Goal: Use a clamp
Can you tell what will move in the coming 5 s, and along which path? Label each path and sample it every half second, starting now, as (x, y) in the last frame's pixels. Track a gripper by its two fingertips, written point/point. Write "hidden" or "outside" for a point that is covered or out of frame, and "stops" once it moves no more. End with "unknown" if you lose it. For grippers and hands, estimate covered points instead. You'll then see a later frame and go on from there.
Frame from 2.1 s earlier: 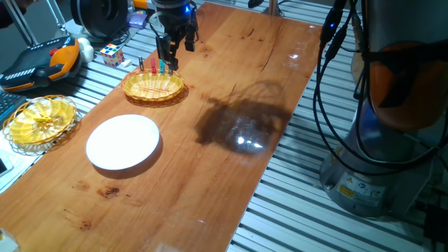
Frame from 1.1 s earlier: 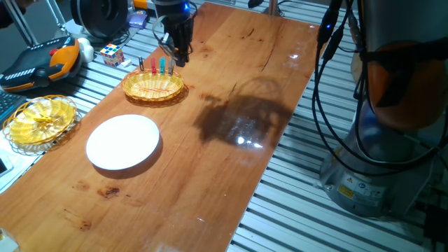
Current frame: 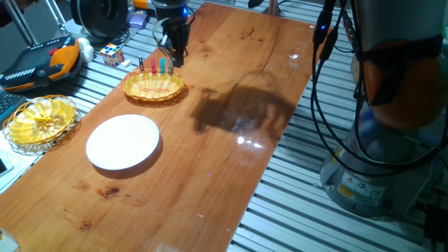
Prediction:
gripper: (178, 65)/(178, 65) (176, 63)/(176, 63) (178, 66)/(178, 66) (179, 66)/(179, 66) (179, 66)/(179, 66) (179, 66)/(179, 66) (181, 63)/(181, 63) (180, 62)/(180, 62) (178, 61)/(178, 61) (176, 61)/(178, 59) (174, 63)/(181, 54)

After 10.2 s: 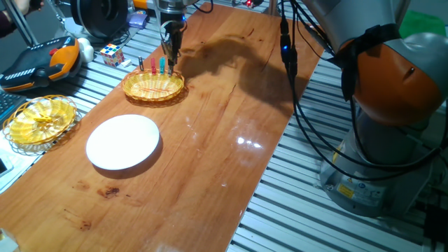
grey clothespin: (171, 67) (172, 60) (171, 61) (169, 67) (166, 74) (164, 78) (161, 85) (159, 90) (157, 93) (156, 96) (153, 101)
gripper: (172, 65)/(173, 64) (174, 59)/(175, 58) (174, 54)/(175, 53) (170, 58)/(172, 57) (168, 68)/(170, 67) (164, 75)/(166, 74) (162, 81)/(164, 80) (160, 87)/(162, 86) (160, 87)/(162, 86) (158, 91)/(160, 90) (154, 99)/(155, 98)

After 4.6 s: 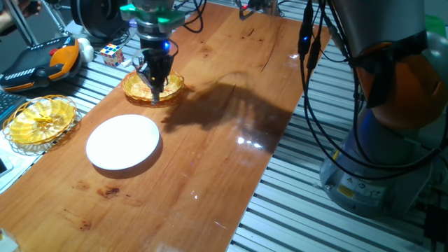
grey clothespin: (155, 97) (153, 103) (151, 108) (148, 114) stops
gripper: (157, 93)/(158, 92) (153, 100)/(155, 99) (151, 106)/(152, 105) (150, 109)/(151, 108) (149, 111)/(151, 110) (149, 112)/(150, 111) (148, 112)/(150, 111) (146, 113)/(153, 109) (145, 111)/(154, 107) (148, 105)/(156, 101) (156, 88)/(158, 87)

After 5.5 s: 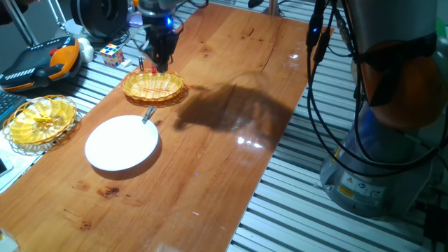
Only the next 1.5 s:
gripper: (163, 71)/(163, 70) (167, 63)/(167, 63) (170, 58)/(170, 58) (172, 56)/(172, 56)

